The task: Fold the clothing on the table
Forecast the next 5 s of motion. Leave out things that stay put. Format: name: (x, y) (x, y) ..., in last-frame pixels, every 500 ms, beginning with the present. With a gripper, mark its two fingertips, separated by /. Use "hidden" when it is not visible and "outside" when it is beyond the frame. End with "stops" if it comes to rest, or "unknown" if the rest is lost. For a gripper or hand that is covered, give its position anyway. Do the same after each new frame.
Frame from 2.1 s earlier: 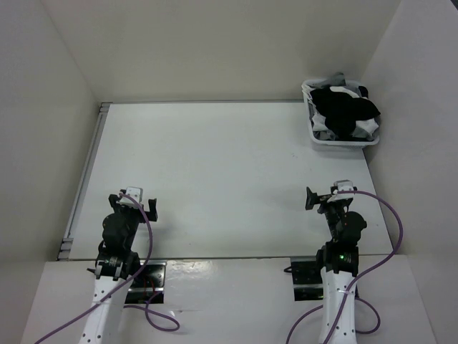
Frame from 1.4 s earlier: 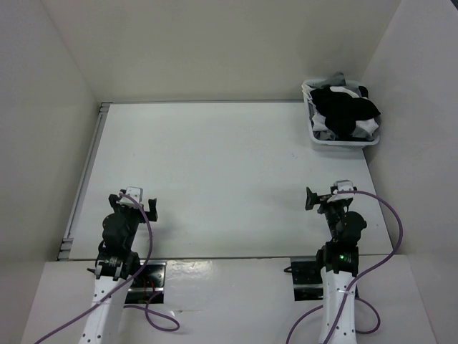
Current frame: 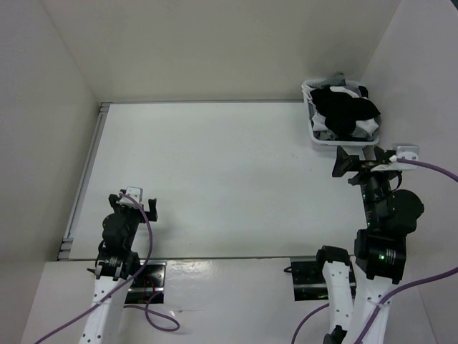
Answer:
black skirt: (344, 110) (344, 110) (344, 110) (344, 110) (344, 110) (344, 110) (344, 110) (344, 110) (344, 110) (301, 138) (258, 166)
robot's left gripper: (130, 195)/(155, 198) (130, 195)/(155, 198) (108, 171)/(138, 174) (69, 120)/(107, 119) (118, 151)/(145, 153) (115, 149)/(143, 151) (117, 150)/(143, 152) stops
robot's right gripper: (341, 144)/(374, 144) (332, 137)/(360, 140) (329, 140)/(357, 141) (322, 128)/(350, 127) (329, 123)/(350, 125) (334, 113)/(352, 116) (330, 119)/(346, 122) (329, 110)/(344, 113) (329, 110)/(330, 110) (334, 81)/(334, 81) (303, 90)/(304, 90)

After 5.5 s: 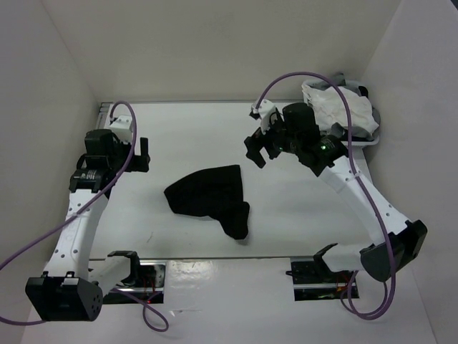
black skirt: (211, 197) (212, 198) (212, 198) (213, 199) (213, 200) (197, 183) (182, 172) (178, 176) stops
robot's left gripper: (123, 155)/(149, 158) (147, 160)/(168, 170) (209, 193)/(218, 212) (218, 195)/(224, 217) (230, 204)/(234, 217) (224, 185)/(224, 185) (186, 160)/(191, 163) (155, 156)/(175, 163) (107, 164)/(130, 162) (108, 169)/(131, 166) (109, 169)/(131, 166)
robot's right gripper: (247, 154)/(264, 135) (261, 158)/(280, 143) (287, 160)/(311, 148) (288, 161)/(311, 150) (288, 161)/(311, 150) (288, 161)/(311, 150) (286, 162)/(309, 151) (250, 166)/(266, 156) (217, 163)/(225, 157) (199, 157)/(205, 154) (200, 162)/(206, 160)

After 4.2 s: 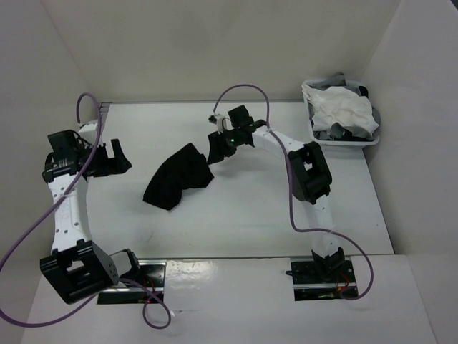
black skirt: (178, 176) (178, 176) (178, 176) (178, 176) (178, 176) (178, 176) (185, 169) (196, 176) (206, 180) stops
robot's left gripper: (107, 167)/(130, 164) (108, 169)/(131, 166) (109, 169)/(132, 166) (110, 169)/(132, 166) (110, 168)/(132, 166) (111, 168)/(133, 166) (115, 167)/(136, 166) (141, 173)/(159, 175) (176, 170)/(187, 177) (194, 171)/(201, 177) (194, 171)/(197, 173)
robot's right gripper: (208, 163)/(215, 159) (198, 156)/(203, 153) (202, 166)/(208, 164) (201, 163)/(205, 161) (199, 162)/(202, 160) (199, 161)/(199, 161) (189, 137)/(189, 137) (218, 160)/(218, 160) (246, 172)/(246, 172) (248, 177)/(248, 177) (247, 178)/(247, 178)

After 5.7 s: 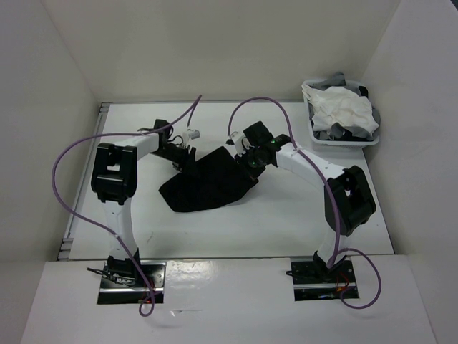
black skirt: (209, 182) (211, 184) (210, 178) (211, 183) (214, 192) (215, 195) (212, 183) (210, 171) stops
robot's left gripper: (196, 173)/(200, 176) (200, 176)/(201, 177) (199, 167)/(199, 167) (178, 131)/(178, 131) (159, 162)/(159, 162) (171, 170)/(171, 170) (170, 149)/(170, 149) (176, 132)/(176, 132) (161, 123)/(180, 128) (146, 121)/(168, 126) (178, 146)/(195, 154)
robot's right gripper: (247, 177)/(247, 177) (246, 177)/(246, 177) (248, 168)/(248, 168) (259, 139)/(259, 139) (271, 154)/(271, 154) (255, 170)/(255, 170) (247, 155)/(247, 155) (245, 137)/(245, 137) (249, 129)/(260, 125) (248, 126)/(267, 117) (248, 145)/(266, 136)

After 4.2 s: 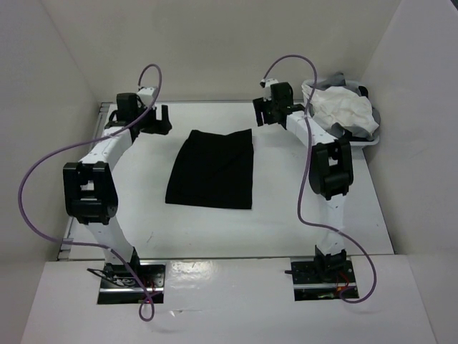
robot's left gripper: (151, 122)/(171, 126) (158, 131)/(179, 139) (180, 151)/(198, 159) (176, 158)/(195, 166) (174, 176)/(193, 186) (173, 188)/(190, 200) (176, 191)/(192, 203) (179, 194)/(194, 206) stops
robot's right gripper: (257, 121)/(271, 116) (239, 129)/(257, 118) (252, 146)/(270, 136) (251, 142)/(270, 133) (247, 126)/(266, 120) (245, 121)/(264, 116) (242, 124)/(261, 118) (239, 124)/(258, 119) (208, 136)/(225, 127) (209, 149)/(225, 139) (208, 153)/(224, 143)

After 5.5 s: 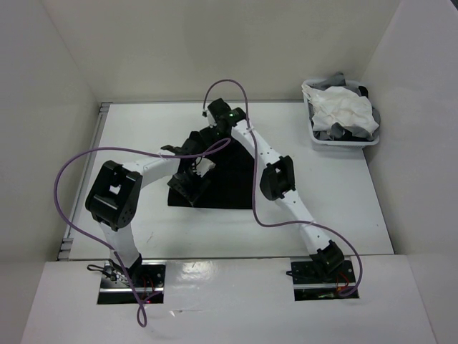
robot's left gripper: (180, 195)/(195, 206) (181, 195)/(195, 206) (183, 196)/(196, 206) (183, 196)/(196, 206) (179, 181)/(194, 192) (156, 169)/(174, 176) (160, 177)/(176, 183) (164, 192)/(177, 196) (154, 167)/(170, 169) (138, 161)/(157, 164) (139, 163)/(157, 165)
robot's right gripper: (213, 155)/(229, 146) (210, 151)/(226, 142) (207, 146)/(222, 137) (204, 146)/(219, 135) (203, 121)/(220, 109) (239, 138)/(259, 128) (263, 156)/(281, 148) (261, 168)/(274, 162) (233, 159)/(247, 151) (212, 162)/(225, 153) (195, 165)/(209, 153)

